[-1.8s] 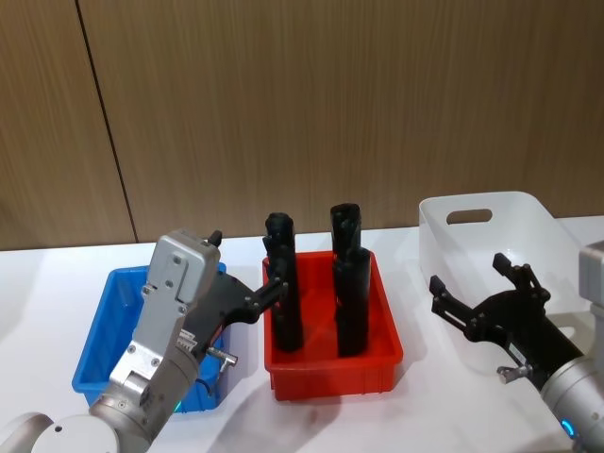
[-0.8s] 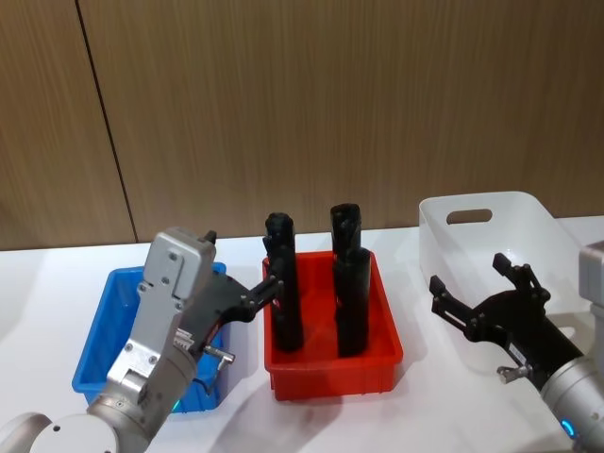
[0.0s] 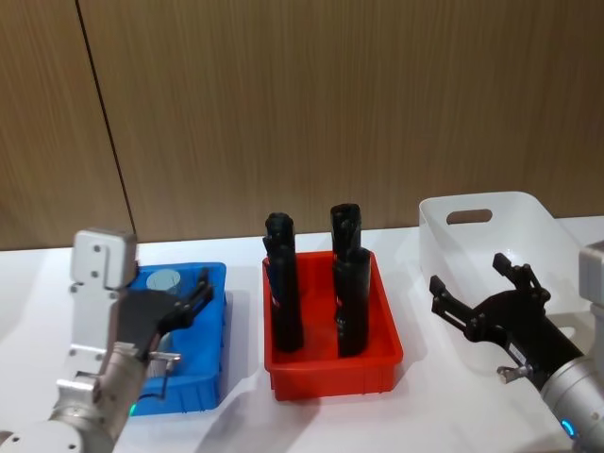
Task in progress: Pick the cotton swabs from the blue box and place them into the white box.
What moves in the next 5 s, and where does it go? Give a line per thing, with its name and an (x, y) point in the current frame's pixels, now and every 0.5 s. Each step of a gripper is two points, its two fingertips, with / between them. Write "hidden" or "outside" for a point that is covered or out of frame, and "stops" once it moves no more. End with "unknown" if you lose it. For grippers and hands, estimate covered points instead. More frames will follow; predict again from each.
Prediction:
cotton swab jar with light blue lid: (155, 348) (155, 348) (155, 348) (155, 348) (155, 348) (154, 346) (152, 341) (175, 291) (197, 242) (243, 212) (275, 198)
robot's left gripper: (137, 271)/(202, 279) (109, 296)/(170, 298) (113, 309)/(170, 310) (124, 323)/(178, 325) (131, 333)/(183, 335) (137, 337)/(176, 339) (133, 325)/(169, 328) (144, 276)/(181, 283) (179, 223)/(215, 233) (222, 189)/(257, 204) (255, 177)/(289, 197)

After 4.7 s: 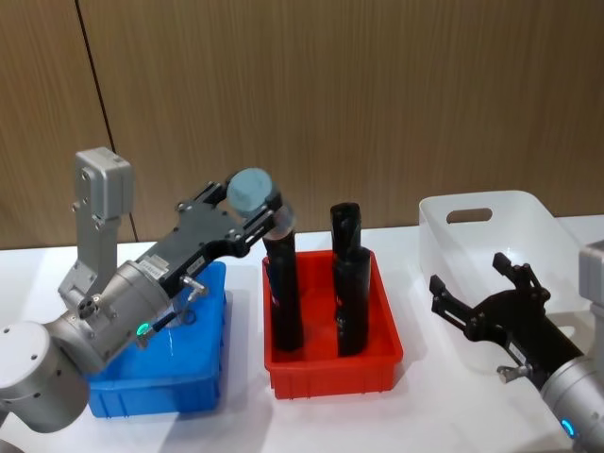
cotton swab jar with light blue lid: (261, 203) (284, 195) (298, 197) (312, 199) (314, 206) (314, 211) stops
robot's left gripper: (241, 182)/(276, 199) (263, 174)/(296, 194) (279, 169)/(309, 193) (291, 171)/(318, 197) (291, 179)/(316, 206) (291, 183)/(314, 210) stops
robot's right gripper: (434, 279)/(495, 257) (434, 279)/(495, 257) (434, 279)/(495, 257) (434, 279)/(495, 257) (434, 279)/(495, 257) (434, 279)/(495, 257) (433, 279)/(493, 256) (419, 281)/(475, 250) (402, 269)/(456, 229) (376, 260)/(429, 215) (345, 271)/(396, 220)

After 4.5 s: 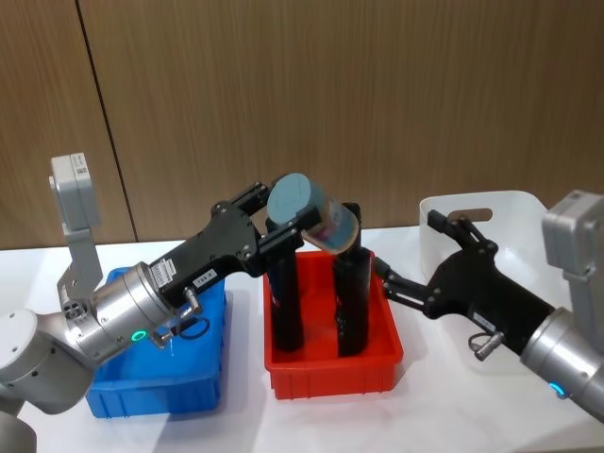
robot's right gripper: (376, 260)/(429, 215) (345, 271)/(396, 220) (326, 272)/(376, 217) (315, 261)/(365, 205) (302, 255)/(351, 198) (298, 253)/(346, 196) (299, 243)/(334, 200) (299, 238)/(331, 199) (297, 233)/(329, 194) (297, 234)/(329, 194) (309, 235)/(341, 199)

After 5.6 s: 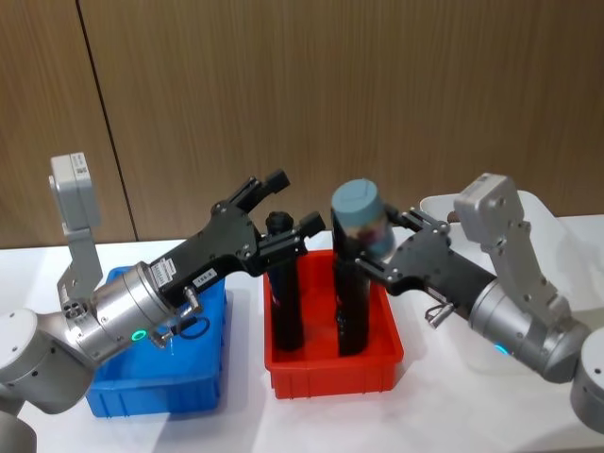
cotton swab jar with light blue lid: (363, 220) (415, 216) (467, 212) (506, 242) (526, 324) (527, 323) (526, 323) (525, 321) (526, 320) hidden hidden
robot's left gripper: (284, 180)/(317, 221) (284, 180)/(317, 221) (284, 180)/(317, 221) (284, 180)/(317, 221) (284, 180)/(317, 221) (284, 180)/(317, 221) (284, 180)/(317, 221) (285, 192)/(323, 230) (280, 210)/(325, 244) (269, 224)/(319, 256) (252, 234)/(307, 264)
robot's right gripper: (351, 239)/(383, 210) (406, 224)/(440, 202) (465, 213)/(500, 197) (487, 228)/(521, 216) (486, 240)/(536, 223) (489, 242)/(539, 225) (490, 242)/(540, 225) (483, 246)/(535, 228) (471, 254)/(524, 235) (458, 262)/(513, 242) (444, 272)/(502, 251)

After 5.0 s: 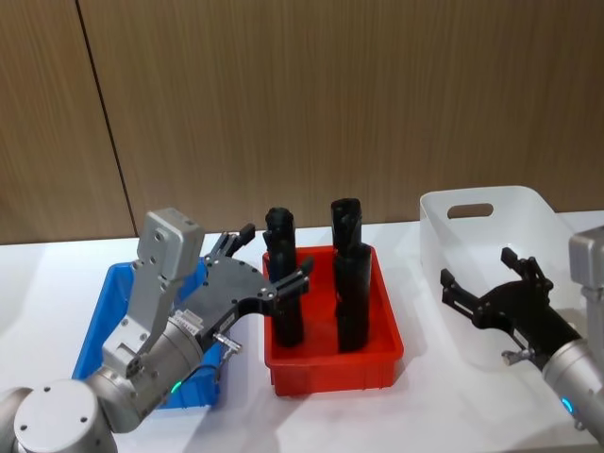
robot's left gripper: (252, 234)/(307, 264) (229, 240)/(289, 269) (218, 241)/(279, 269) stops
robot's right gripper: (444, 272)/(502, 251) (434, 279)/(495, 257) (434, 279)/(495, 257) (434, 279)/(495, 257) (425, 283)/(482, 261) (414, 283)/(464, 261) (404, 271)/(448, 252) (393, 274)/(435, 255) (380, 292)/(418, 271) (361, 298)/(397, 275) (348, 290)/(384, 266)

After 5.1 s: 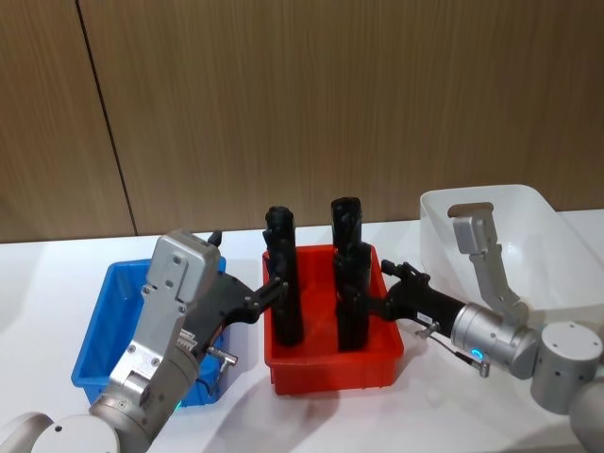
black roll of garbage bags: (352, 297) (352, 297) (352, 297) (352, 287) (352, 277) (390, 232) (429, 187) (467, 142) (509, 189) (515, 249) (515, 251)
robot's right gripper: (346, 287)/(382, 263) (334, 279)/(369, 254) (328, 275)/(357, 253) (331, 268)/(349, 255) (337, 247)/(353, 235) (360, 191)/(376, 181) (404, 131)/(422, 122) (458, 107)/(478, 98) (511, 127)/(533, 120) (519, 145)/(564, 132) (519, 148)/(570, 133)

